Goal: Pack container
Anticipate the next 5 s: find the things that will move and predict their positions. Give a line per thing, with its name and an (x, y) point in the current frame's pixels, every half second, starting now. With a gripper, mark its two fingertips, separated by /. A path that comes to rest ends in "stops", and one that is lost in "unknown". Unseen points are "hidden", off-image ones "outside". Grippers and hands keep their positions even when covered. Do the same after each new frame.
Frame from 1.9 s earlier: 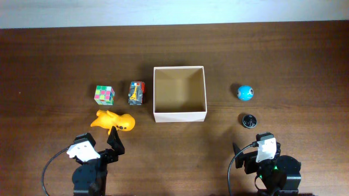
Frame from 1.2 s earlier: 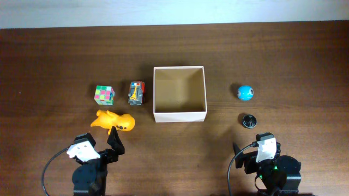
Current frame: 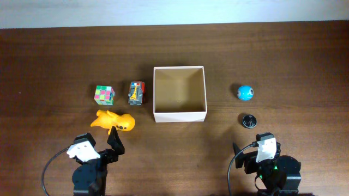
robot's left gripper: (87, 136)/(112, 128) (87, 136)/(112, 128) (87, 136)/(112, 128) (87, 136)/(112, 128) (93, 135)/(118, 129) (98, 125)/(125, 126) (95, 103)/(125, 105) (99, 100)/(127, 100) (100, 100)/(128, 100) (101, 114)/(129, 113) (95, 133)/(122, 130)

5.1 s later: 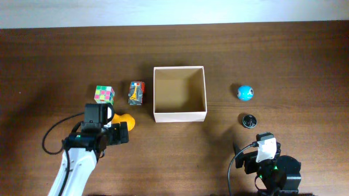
robot's left gripper: (96, 135)/(122, 131) (98, 135)/(124, 132) (98, 135)/(124, 132) (98, 135)/(124, 132) (98, 135)/(124, 132) (98, 134)/(124, 131) (74, 131)/(105, 124) (81, 144)/(110, 138) (84, 144)/(113, 138) stops

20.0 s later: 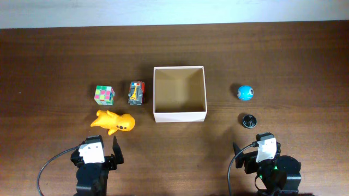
robot's right gripper: (234, 144)/(259, 137) (234, 144)/(259, 137) (234, 144)/(259, 137) (234, 144)/(259, 137) (234, 144)/(259, 137) (239, 123)/(268, 117) stops

